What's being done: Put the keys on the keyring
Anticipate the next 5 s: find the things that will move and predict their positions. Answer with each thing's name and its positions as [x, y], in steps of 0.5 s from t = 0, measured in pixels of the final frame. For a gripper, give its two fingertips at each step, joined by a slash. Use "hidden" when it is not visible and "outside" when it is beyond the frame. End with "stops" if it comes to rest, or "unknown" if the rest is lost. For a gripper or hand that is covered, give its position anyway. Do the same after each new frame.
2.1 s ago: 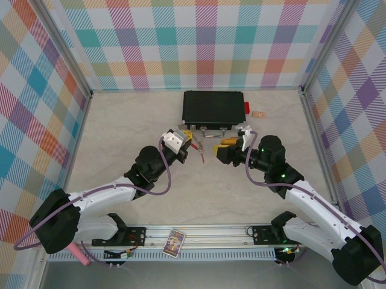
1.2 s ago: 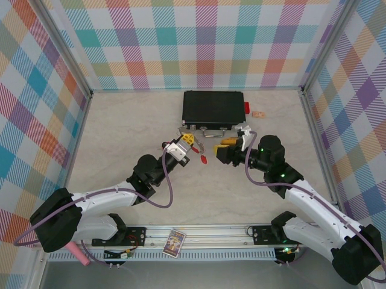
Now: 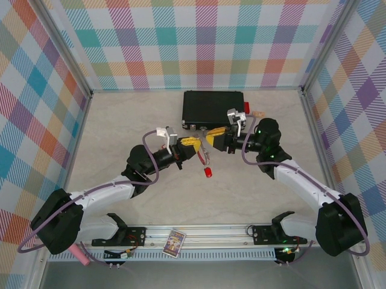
metal keyring with red handle and tags: [201, 149] [200, 145] [201, 146] [203, 149] [203, 153] [203, 161] [202, 160] [202, 150] stops
robot's left gripper: [199, 141]/[199, 141] [201, 140]/[201, 140] [199, 138]/[200, 141] [197, 136]/[200, 140] [198, 152]/[200, 155] [199, 154]/[200, 155] [201, 154]/[201, 154] [202, 143]/[202, 143] [204, 141]/[204, 141] stops
robot's right gripper: [206, 138]/[208, 135] [202, 141]/[202, 139] [203, 142]/[203, 142] [206, 150]/[206, 150] [205, 154]/[205, 154] [203, 156]/[203, 156] [203, 156]/[204, 154] [214, 149]/[216, 145] [212, 148]/[215, 144] [214, 145]/[218, 139] [206, 152]/[211, 145]

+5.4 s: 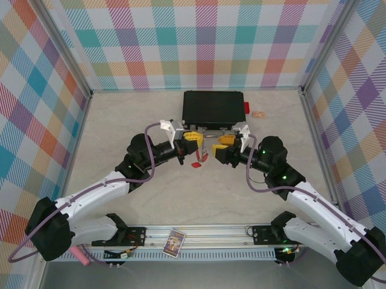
metal keyring with red handle and tags: [200, 147] [201, 145] [201, 142] [204, 144] [203, 148] [204, 153] [205, 155] stops
robot's left gripper: [202, 137]/[202, 137] [202, 133]/[202, 133] [202, 134]/[202, 134] [203, 135]/[203, 135] [203, 137]/[205, 141] [201, 142]/[203, 145] [203, 148]/[204, 151] [202, 146]/[203, 148] [203, 149]/[204, 152] [204, 152]/[204, 153] [204, 152]/[204, 153]
robot's right gripper: [212, 146]/[218, 140] [211, 133]/[213, 129] [206, 135]/[206, 133] [206, 135]/[206, 135] [207, 141]/[207, 140] [208, 149]/[208, 149] [208, 151]/[208, 151] stops

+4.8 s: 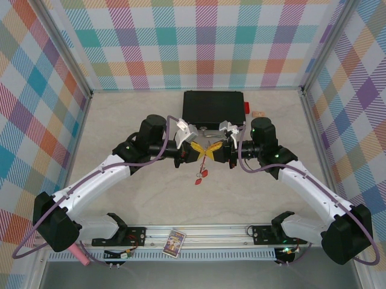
metal keyring with red handle and tags: [205, 158] [204, 158] [203, 157] [202, 153] [202, 152] [202, 151] [201, 151] [202, 151] [203, 152] [202, 151] [199, 150]
robot's left gripper: [204, 152]/[204, 153] [204, 153]/[204, 153] [203, 151]/[203, 151] [200, 145]/[200, 145] [196, 144]/[196, 144] [199, 142]/[199, 142] stops
robot's right gripper: [206, 153]/[206, 153] [206, 153]/[206, 153] [209, 151]/[214, 143] [212, 144]/[222, 135] [208, 142]/[212, 137] [206, 144]/[208, 139] [204, 143]/[205, 140] [204, 143]/[204, 143] [204, 143]/[204, 143] [204, 144]/[204, 143] [206, 142]/[207, 136]

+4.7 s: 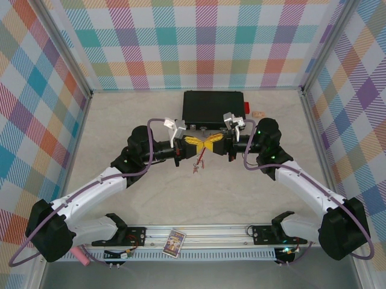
metal keyring with red handle and tags: [201, 150] [197, 150] [174, 144] [152, 146] [143, 150] [144, 151] [146, 152] [165, 150] [189, 160] [191, 164] [192, 165]
robot's left gripper: [203, 144]/[203, 144] [196, 140]/[197, 140] [170, 134]/[170, 134] [143, 136]/[143, 136] [138, 141]/[138, 141] [138, 141]/[138, 141] [140, 141]/[140, 141] [162, 142]/[162, 142] [187, 151]/[187, 151] [191, 158]/[191, 158] [192, 160]/[192, 160]
robot's right gripper: [205, 143]/[205, 143] [208, 137]/[212, 131] [191, 140]/[196, 139] [162, 144]/[169, 143] [160, 146]/[165, 145] [161, 146]/[166, 145] [175, 154]/[180, 153] [208, 165]/[213, 166] [223, 172]/[229, 173] [229, 171]/[235, 172] [227, 164]/[234, 167]

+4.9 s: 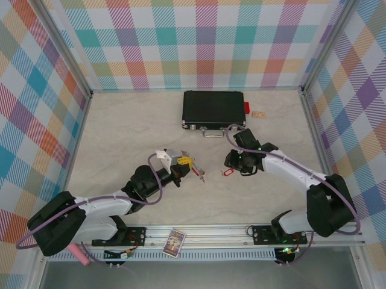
key with red tag: [227, 172] [227, 173] [226, 174] [227, 174] [226, 173] [226, 173] [226, 173] [226, 173] [227, 172] [229, 168] [225, 161]
robot's right gripper: [228, 164]/[235, 166] [224, 172]/[230, 175] [221, 172]/[227, 175] [229, 175]/[235, 177] [225, 177]/[230, 179] [223, 177]/[227, 180] [224, 174]/[227, 177] [226, 175]/[227, 177] [229, 174]/[229, 174] [233, 164]/[233, 164] [226, 158]/[226, 157]

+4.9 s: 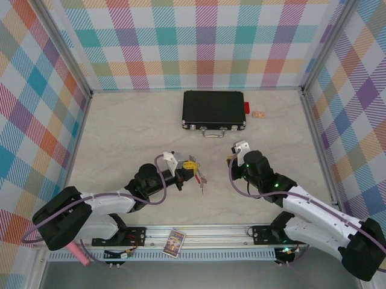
metal keyring with red handle and tags: [196, 170] [197, 167] [196, 167] [195, 167] [195, 168] [195, 168] [195, 169] [194, 169] [196, 168] [203, 161] [206, 160]
key with red tag: [229, 161] [208, 159] [205, 164] [203, 168] [201, 171] [201, 173] [201, 174] [200, 176] [203, 178] [210, 172] [210, 172]
robot's left gripper: [197, 165]/[197, 165] [199, 161]/[199, 161] [197, 162]/[197, 162] [197, 163]/[197, 163] [197, 163]/[197, 163] [197, 163]/[197, 163] [197, 164]/[197, 164] [196, 164]/[196, 164] [197, 162]/[197, 162] [205, 153]/[205, 153] [207, 153]/[207, 153]
robot's right gripper: [229, 158]/[229, 158] [210, 157]/[210, 157] [206, 161]/[206, 161] [202, 164]/[202, 164] [203, 162]/[203, 162] [202, 163]/[202, 163] [201, 167]/[201, 167] [201, 171]/[201, 169] [209, 169]/[214, 162] [223, 150]/[229, 146] [216, 152]/[220, 149]

